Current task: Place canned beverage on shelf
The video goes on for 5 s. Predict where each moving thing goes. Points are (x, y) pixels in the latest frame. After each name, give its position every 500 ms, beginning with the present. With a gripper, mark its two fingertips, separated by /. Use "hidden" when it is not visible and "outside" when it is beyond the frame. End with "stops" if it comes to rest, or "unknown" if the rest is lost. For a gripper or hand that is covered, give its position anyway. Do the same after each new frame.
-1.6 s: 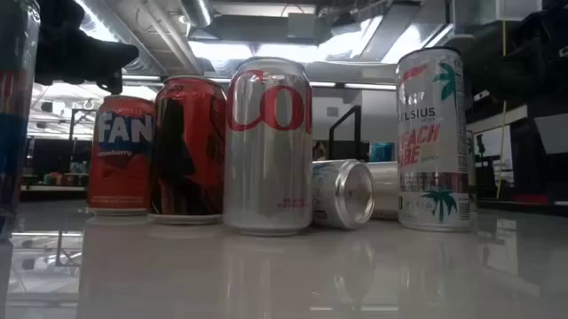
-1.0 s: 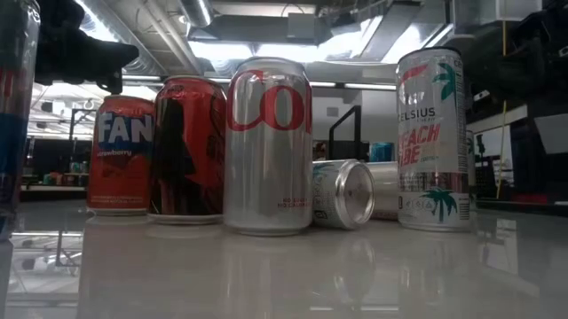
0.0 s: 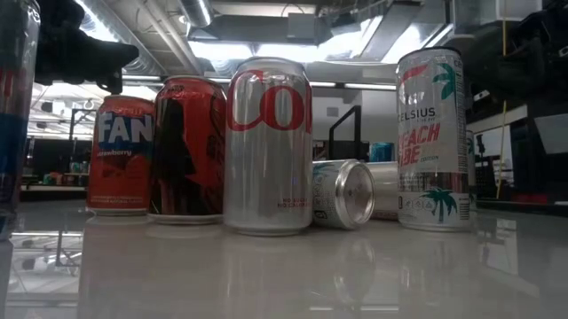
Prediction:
robot's left gripper: (136, 52)/(136, 52) (136, 48)/(136, 48) (138, 32)/(138, 32) (147, 44)/(137, 29) (152, 52)/(136, 22) (153, 15)/outside outside outside outside outside (149, 74)/(161, 49)

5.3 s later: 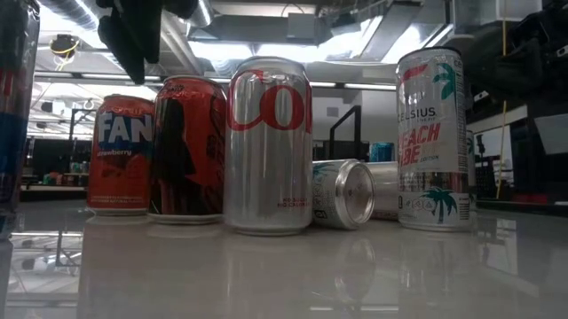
red strawberry Fanta can: (121, 155) (121, 155) (121, 155) (120, 155) (118, 155) (119, 155) (120, 154) (131, 145) (177, 122) hidden hidden
robot's left gripper: (141, 87)/(154, 69) (124, 103)/(143, 92) (125, 105)/(149, 95) (136, 110)/(163, 99) (116, 137)/(142, 132) (124, 138)/(152, 131) (125, 137)/(146, 131) (152, 124)/(161, 114) (194, 98)/(198, 87) (197, 108)/(199, 102) (186, 116)/(186, 111)

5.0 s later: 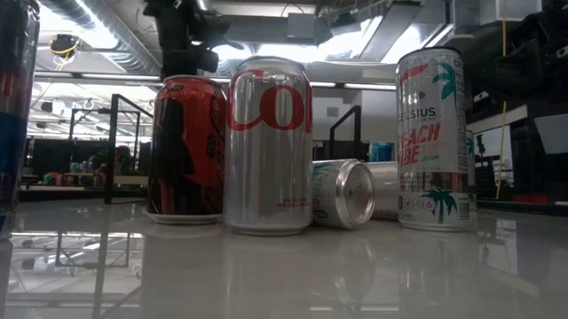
robot's left gripper: (186, 116)/(186, 111) (182, 133)/(182, 131) (175, 138)/(176, 135) (177, 133)/(178, 130) (174, 140)/(176, 137) (174, 142)/(176, 139) (171, 142)/(173, 141) (170, 141)/(174, 141) (177, 142)/(182, 140) (191, 140)/(196, 139) (215, 127)/(218, 127)

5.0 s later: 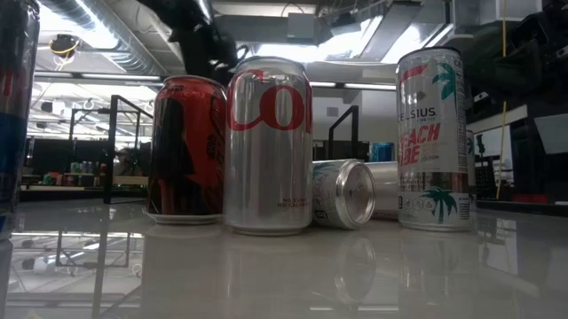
robot's left gripper: (215, 127)/(218, 127) (248, 104)/(251, 100) (265, 91)/(266, 79) (235, 133)/(234, 123) (215, 172)/(209, 170) (214, 190)/(206, 191) (215, 189)/(210, 190) (226, 180)/(224, 179) (240, 167)/(240, 165) (257, 121)/(263, 120) (274, 78)/(289, 81)
robot's right gripper: (461, 74)/(461, 74) (456, 65)/(454, 67) (463, 52)/(449, 68) (463, 53)/(448, 70) (463, 53)/(448, 70) (463, 53)/(448, 70) (463, 53)/(448, 70) (461, 46)/(447, 66) (471, 13)/(450, 43) outside/(444, 25) outside/(395, 18)

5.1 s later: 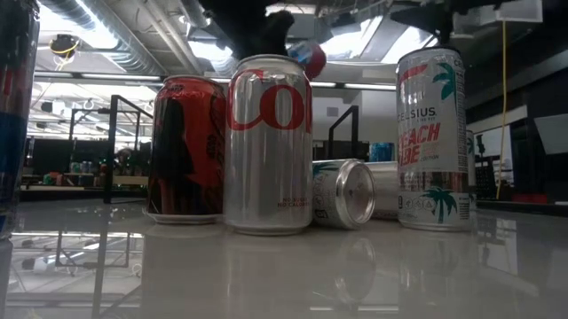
red strawberry Fanta can: (292, 72) (296, 46) (290, 24) (298, 8) (299, 2) (300, 2) (302, 2) (303, 2) (309, 2) stops
robot's left gripper: (278, 71)/(294, 74) (280, 50)/(298, 53) (276, 22)/(300, 23) outside outside outside outside outside outside outside outside
robot's right gripper: outside/(384, 20) outside/(346, 15) outside/(339, 8) outside outside outside outside outside outside outside outside

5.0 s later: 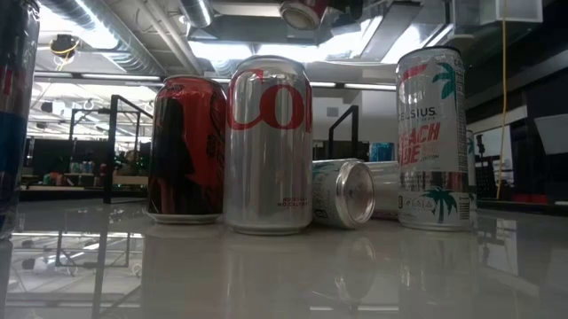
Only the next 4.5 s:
red strawberry Fanta can: (308, 2) (309, 13) (306, 34) hidden hidden hidden hidden hidden hidden hidden
robot's left gripper: outside (294, 6)/(320, 2) (258, 42)/(280, 46) (230, 67)/(246, 72) (230, 82)/(244, 83) (231, 84)/(245, 85) (232, 84)/(245, 85) (232, 83)/(246, 84) (226, 75)/(239, 75) (220, 59)/(232, 56)
robot's right gripper: outside outside (288, 22)/(296, 39) (260, 77)/(270, 88) (250, 119)/(261, 126) (250, 129)/(261, 134) (250, 135)/(261, 139) (236, 114)/(247, 121) (225, 126)/(241, 132) (223, 140)/(241, 145)

